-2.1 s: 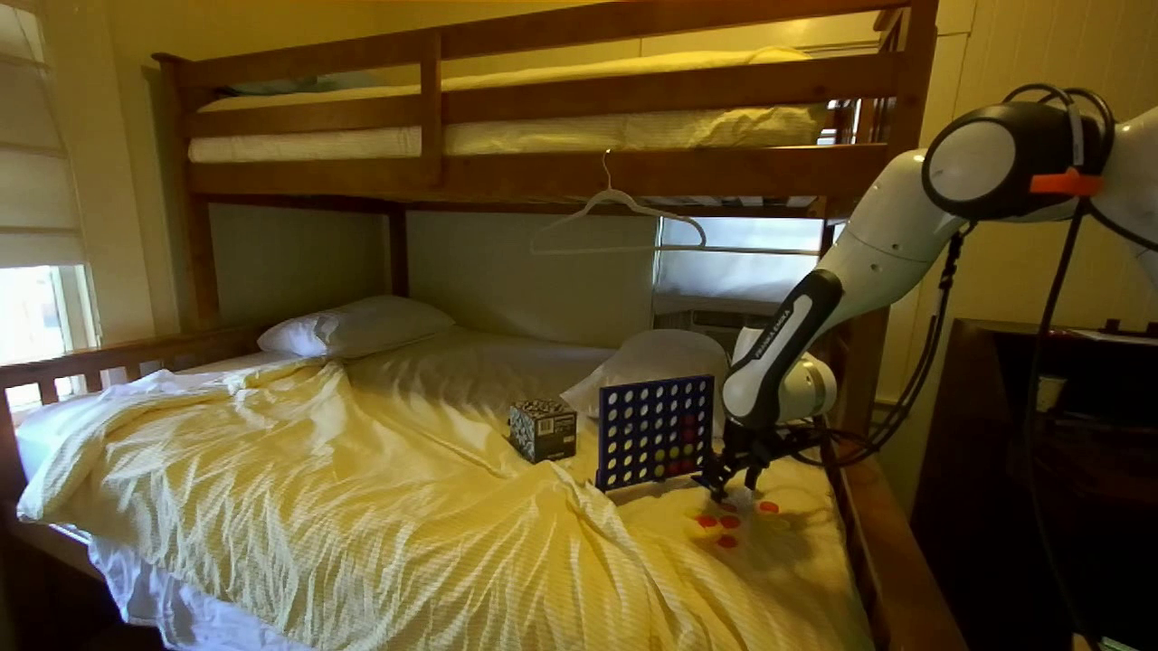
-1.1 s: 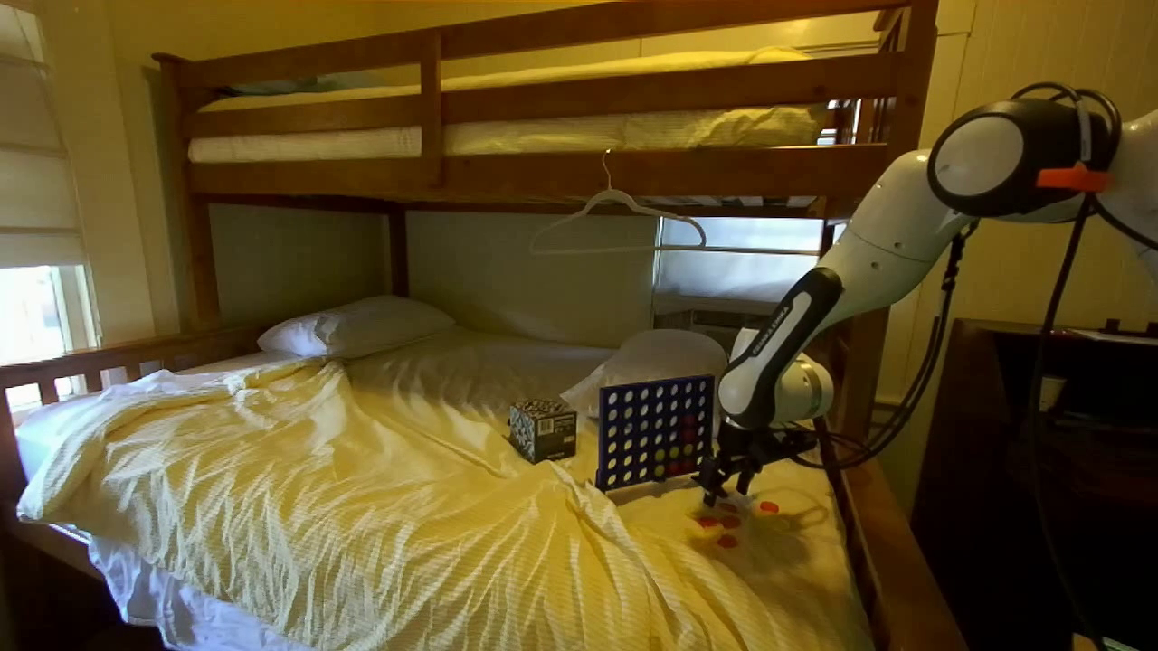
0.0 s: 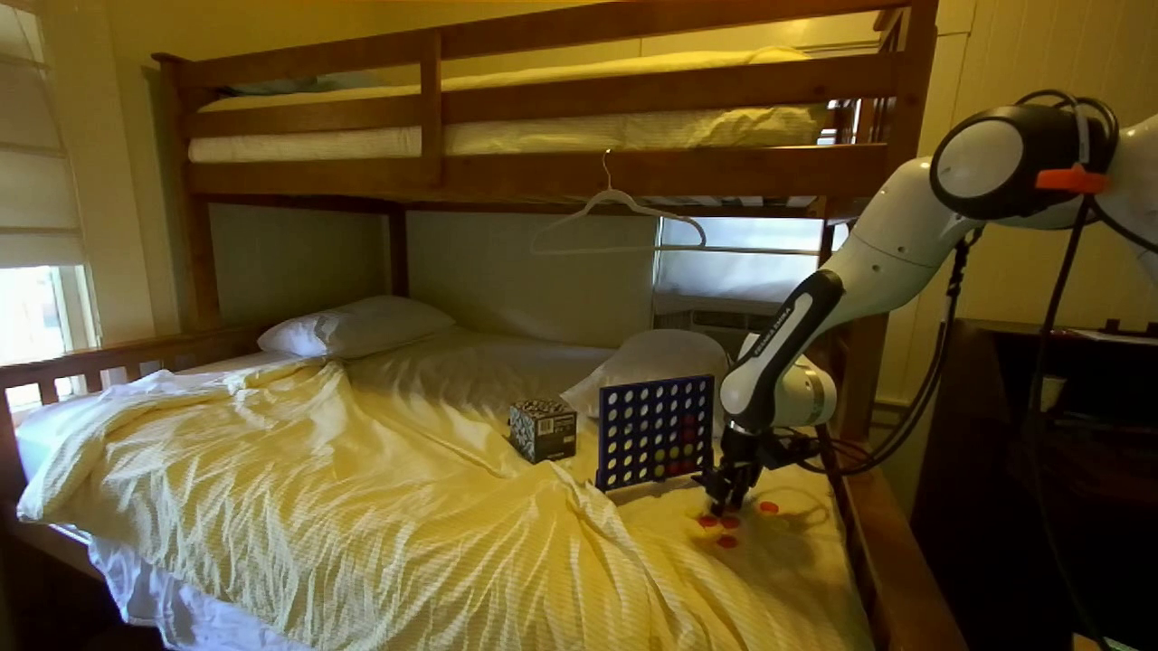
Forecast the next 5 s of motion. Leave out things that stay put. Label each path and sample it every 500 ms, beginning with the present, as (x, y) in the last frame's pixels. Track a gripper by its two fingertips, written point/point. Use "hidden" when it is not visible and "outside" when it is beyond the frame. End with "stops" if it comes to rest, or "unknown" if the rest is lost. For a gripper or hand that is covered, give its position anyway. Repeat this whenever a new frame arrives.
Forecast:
red game disc: (727, 506) (727, 506) (727, 506) (725, 506) (723, 495) (724, 466) (732, 439) (740, 411) (744, 387) (737, 373) (731, 362)
gripper: (735, 507)/(717, 514) (734, 504)/(716, 511) (732, 504)/(716, 509) (729, 504)/(718, 507) (727, 497)/(716, 500) (723, 461)/(712, 464) (727, 423)/(716, 426) (743, 393)/(731, 394) (747, 378)/(735, 376) (738, 366)/(727, 363) (730, 353)/(719, 349)

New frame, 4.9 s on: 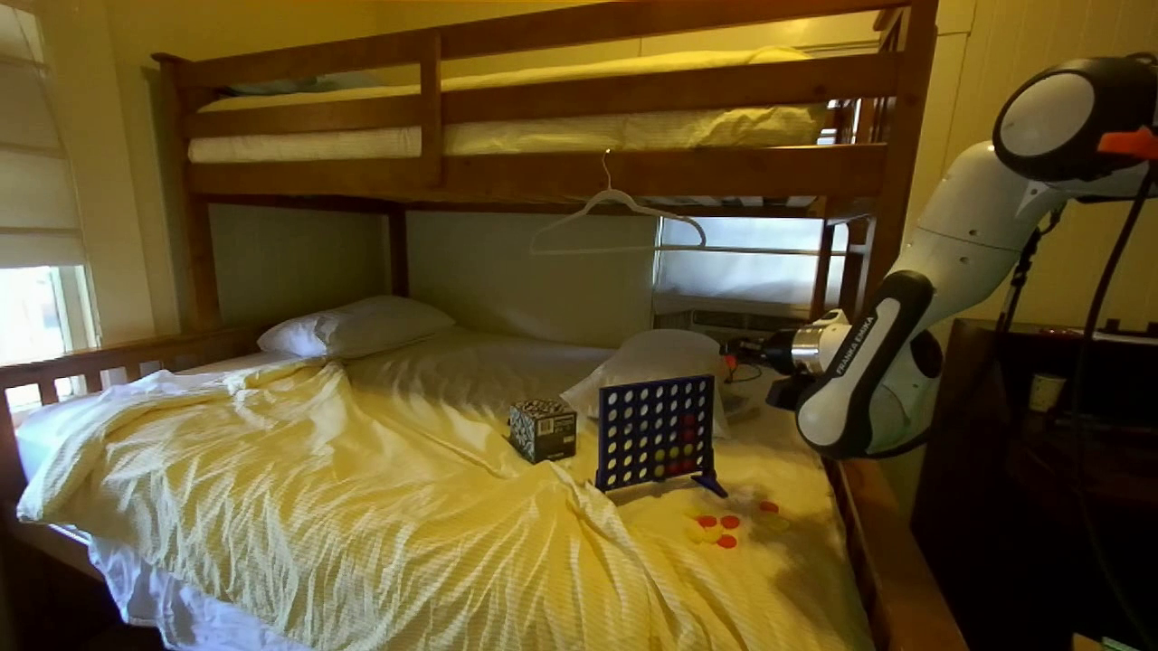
red game disc: (731, 362) (732, 362) (732, 362) (730, 362) (720, 363) (711, 366) (706, 367) stops
gripper: (732, 354)/(720, 351) (729, 353)/(717, 350) (737, 354)/(724, 351) (733, 353)/(720, 350) (723, 354)/(710, 351) (714, 358)/(701, 356) (710, 363)/(697, 361) stops

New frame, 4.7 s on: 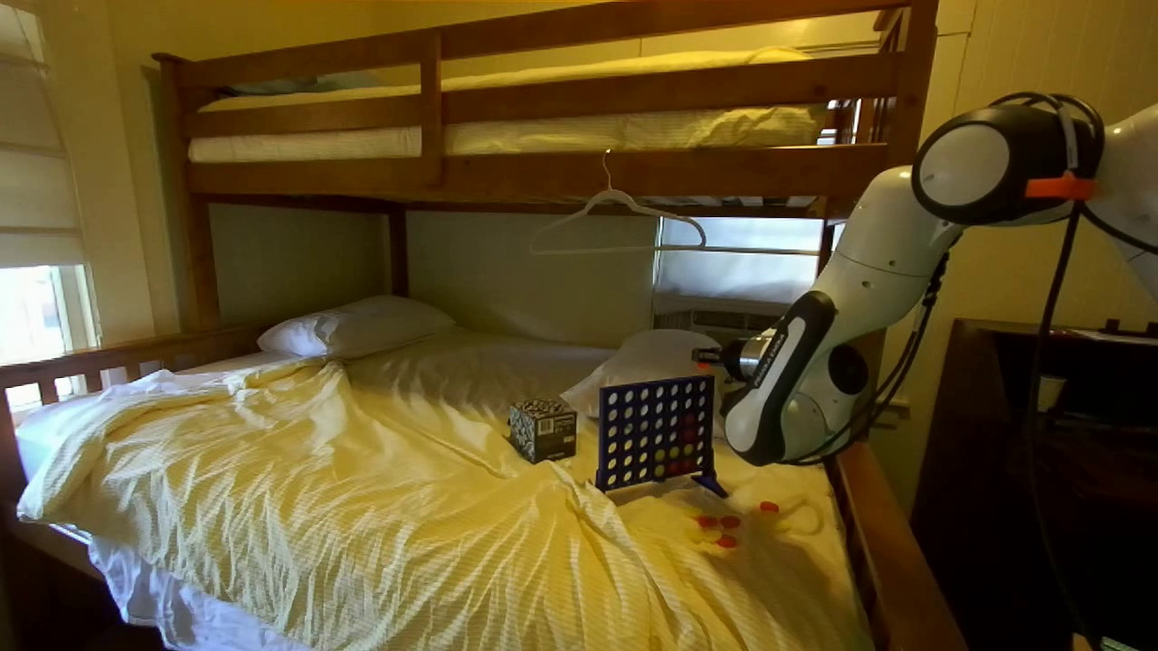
red game disc: (702, 365) (700, 369) (700, 371) (702, 374) (702, 395) (702, 422) (702, 445) stops
gripper: (706, 356)/(692, 355) (704, 361)/(691, 360) (703, 363)/(690, 362) (705, 366)/(692, 366) (706, 366)/(693, 366) (712, 370)/(698, 370) (715, 373)/(697, 372) (726, 366)/(690, 364) (729, 347)/(692, 343) (741, 352)/(703, 348) (743, 352)/(705, 352)

